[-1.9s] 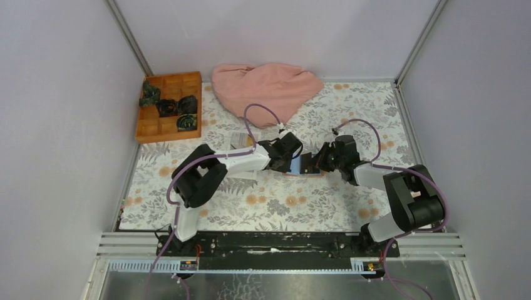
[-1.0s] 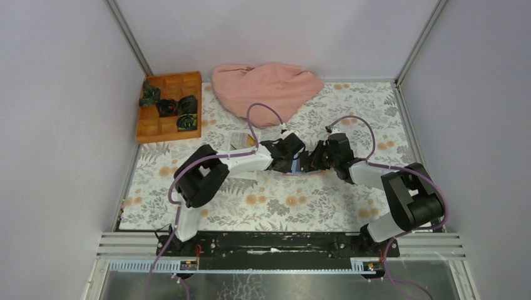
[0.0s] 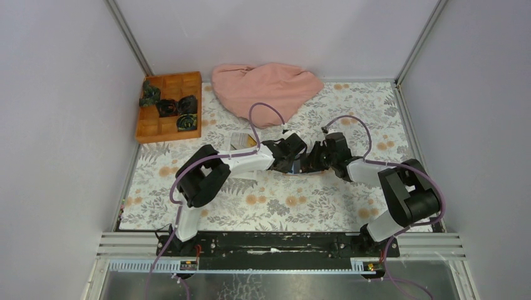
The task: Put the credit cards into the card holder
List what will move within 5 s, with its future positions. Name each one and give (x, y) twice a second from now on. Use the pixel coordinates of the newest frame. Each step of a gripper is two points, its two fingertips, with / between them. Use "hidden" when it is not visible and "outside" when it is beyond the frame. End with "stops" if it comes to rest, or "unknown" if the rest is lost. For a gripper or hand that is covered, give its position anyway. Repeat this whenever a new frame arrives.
robot's right gripper: (304, 163)/(304, 163) (302, 167)/(307, 168) (306, 164)/(312, 165) (314, 167)/(314, 167) (311, 167)/(311, 167) (308, 168)/(308, 168) (307, 167)/(307, 167) (309, 163)/(313, 164) (314, 166)/(322, 166) stops

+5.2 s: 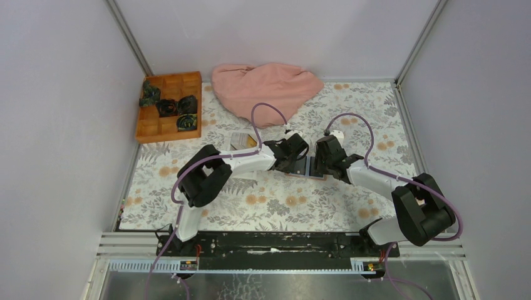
robot's right gripper: (316, 166)/(325, 167) (316, 166)/(325, 167) (315, 167)/(324, 168) (314, 166)/(323, 168) (314, 165)/(323, 167) (313, 166)/(321, 168) (313, 164)/(321, 166) (312, 161)/(319, 163) (309, 158)/(316, 160) (305, 158)/(312, 160) (302, 156)/(308, 158)

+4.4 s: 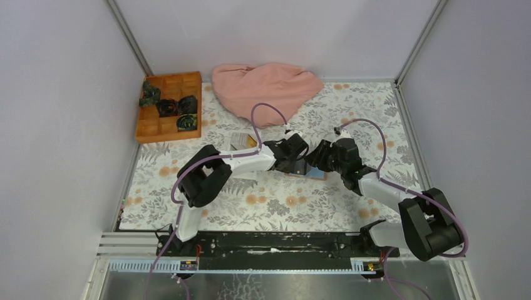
robot's left gripper: (287, 169)/(287, 169) (287, 169)/(287, 169) (287, 168)/(287, 168) (286, 170)/(286, 170) (285, 156)/(288, 157) (257, 134)/(265, 135) (243, 137)/(256, 138) (238, 138)/(251, 140) (237, 139)/(248, 140) (238, 138)/(245, 139) (238, 136)/(242, 136)

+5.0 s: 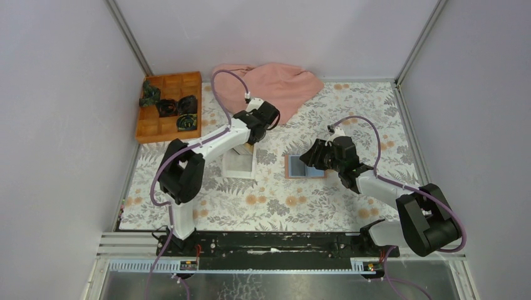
yellow credit card: (248, 142) (248, 142) (248, 142) (248, 142) (248, 142) hidden hidden hidden (289, 162) (296, 170) (295, 166)
robot's left gripper: (238, 136)/(242, 136) (234, 138)/(246, 140) (235, 140)/(245, 142) (238, 138)/(243, 139) (241, 138)/(242, 138) (242, 136)/(242, 136) (248, 132)/(248, 132) (266, 132)/(266, 132) (286, 155)/(286, 155) (291, 162)/(291, 162) (290, 158)/(290, 158)
robot's right gripper: (301, 157)/(308, 158) (301, 157)/(308, 158) (301, 157)/(308, 158) (301, 157)/(307, 158) (300, 157)/(307, 158) (300, 156)/(307, 157) (300, 157)/(307, 157) (300, 152)/(307, 151) (300, 160)/(306, 156) (298, 167)/(303, 162) (296, 172)/(298, 169)

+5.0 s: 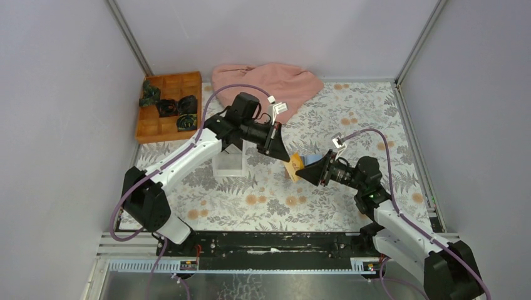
yellow credit card: (295, 167) (295, 165) (299, 163) (310, 165) stops
robot's left gripper: (290, 158)/(290, 158) (285, 154)/(287, 154) (274, 142)/(281, 140) (283, 158)/(286, 158) (281, 165)/(283, 165) (281, 166)/(282, 166) (283, 167)/(284, 167) (285, 167)/(286, 167) stops
robot's right gripper: (296, 172)/(298, 169) (297, 171)/(297, 171) (303, 168)/(303, 168) (312, 170)/(312, 170) stops

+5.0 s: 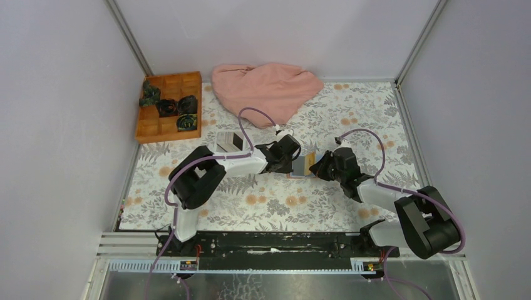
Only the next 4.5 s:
robot's right gripper: (311, 168)/(311, 168) (311, 168)/(311, 168) (311, 168)/(311, 168) (311, 170)/(311, 170) (309, 171)/(309, 171) (308, 171)/(308, 171) (304, 171)/(307, 172) (306, 175)/(312, 177) (312, 176)/(317, 178) (319, 176)/(319, 176)

